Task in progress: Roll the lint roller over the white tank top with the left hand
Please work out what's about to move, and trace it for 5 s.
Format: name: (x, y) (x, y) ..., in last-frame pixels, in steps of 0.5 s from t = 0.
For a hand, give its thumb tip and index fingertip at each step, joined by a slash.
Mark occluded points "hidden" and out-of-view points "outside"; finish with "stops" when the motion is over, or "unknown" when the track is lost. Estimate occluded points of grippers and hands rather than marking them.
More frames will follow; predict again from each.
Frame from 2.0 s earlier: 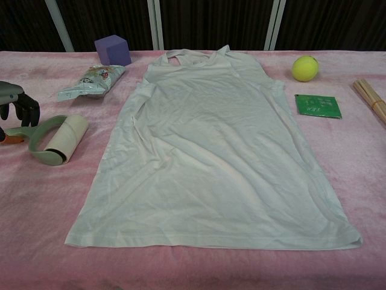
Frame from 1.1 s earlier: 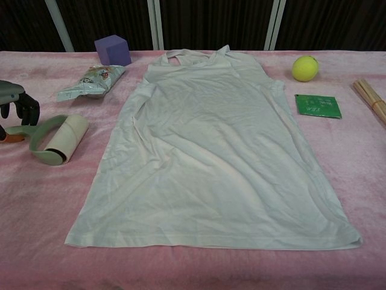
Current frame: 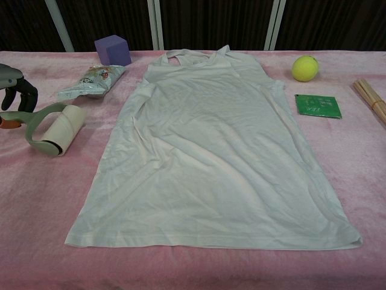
green lint roller: (43, 127) (62, 101) (96, 92) (109, 102) (115, 111) (130, 113) (153, 118) (186, 120) (182, 120) (133, 112) (115, 115)
left five-fingered robot hand: (20, 125)/(27, 115) (40, 103)/(43, 92) (76, 91)/(78, 82) (92, 97)/(95, 88) (102, 105)/(108, 96) (119, 109)/(124, 100) (141, 115)/(146, 105) (173, 120)/(177, 109) (168, 120)/(173, 109) (119, 110)/(125, 100) (98, 112)/(104, 102)

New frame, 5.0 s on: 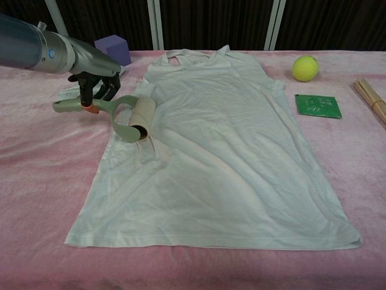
green lint roller: (115, 115) (143, 114) (173, 116) (199, 119) (204, 120) (174, 120) (129, 121) (108, 117) (99, 103) (70, 95) (55, 119)
left five-fingered robot hand: (98, 112)/(104, 102) (129, 111)/(136, 102) (162, 114)/(168, 103) (187, 118)/(192, 107) (190, 119)/(196, 109) (160, 117)/(165, 107) (112, 118)/(119, 108) (90, 114)/(98, 104) (81, 103)/(88, 92) (48, 98)/(54, 87) (32, 121)/(38, 110)

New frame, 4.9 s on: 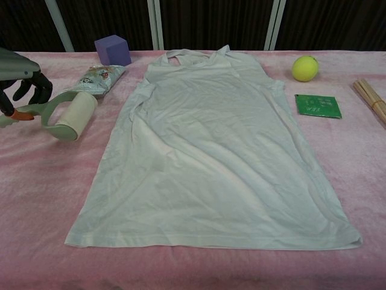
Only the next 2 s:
green lint roller: (56, 115) (51, 133) stops
left five-fingered robot hand: (33, 118)/(39, 107) (29, 134)/(35, 124) (18, 138)/(50, 110) outside outside

